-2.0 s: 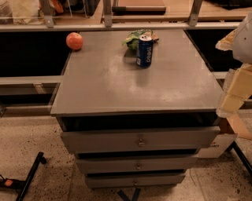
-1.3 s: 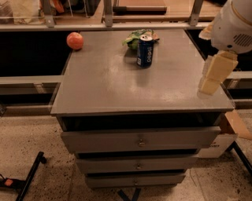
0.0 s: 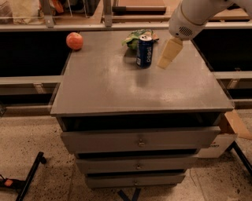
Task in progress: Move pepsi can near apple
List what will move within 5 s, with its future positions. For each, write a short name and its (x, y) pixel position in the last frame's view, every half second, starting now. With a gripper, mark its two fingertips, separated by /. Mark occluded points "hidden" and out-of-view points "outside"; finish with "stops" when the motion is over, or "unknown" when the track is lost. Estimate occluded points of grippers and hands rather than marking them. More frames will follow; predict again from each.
blue pepsi can: (144, 51) (144, 51) (144, 51) (144, 51) (144, 51) (145, 51) (146, 50) (145, 50) (142, 48) (138, 45) (132, 38)
robot gripper: (161, 69)/(163, 42) (151, 65)/(155, 42) (144, 60)/(149, 39) (139, 58)/(145, 38) (138, 58)/(144, 38) (140, 55)/(144, 42) (142, 54)/(145, 44) (141, 54)/(144, 44) (138, 52)/(142, 42) (134, 48)/(138, 38) (127, 41)/(131, 32)

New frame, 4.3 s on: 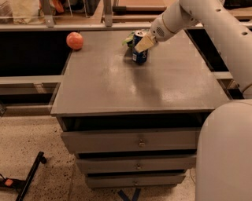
blue pepsi can: (140, 47) (134, 40) (127, 33) (118, 36) (110, 38) (104, 40) (99, 40) (95, 38) (92, 38) (88, 39) (86, 40)
robot gripper: (136, 50)/(140, 40) (130, 44)/(133, 34) (123, 37)/(127, 27) (113, 39)/(117, 29) (106, 42)/(110, 32) (99, 43)/(104, 34) (94, 42)/(99, 33) (91, 41)/(96, 31) (87, 41)/(92, 31) (83, 42)/(89, 32) (81, 43)/(87, 33)

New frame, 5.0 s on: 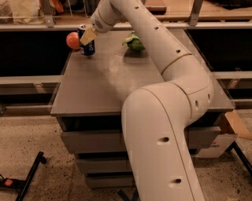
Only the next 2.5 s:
robot gripper: (81, 43)/(87, 33) (81, 44)/(87, 34) (78, 48)/(87, 33) (75, 53)/(87, 32) (80, 52)/(91, 31) (89, 46)/(99, 26)

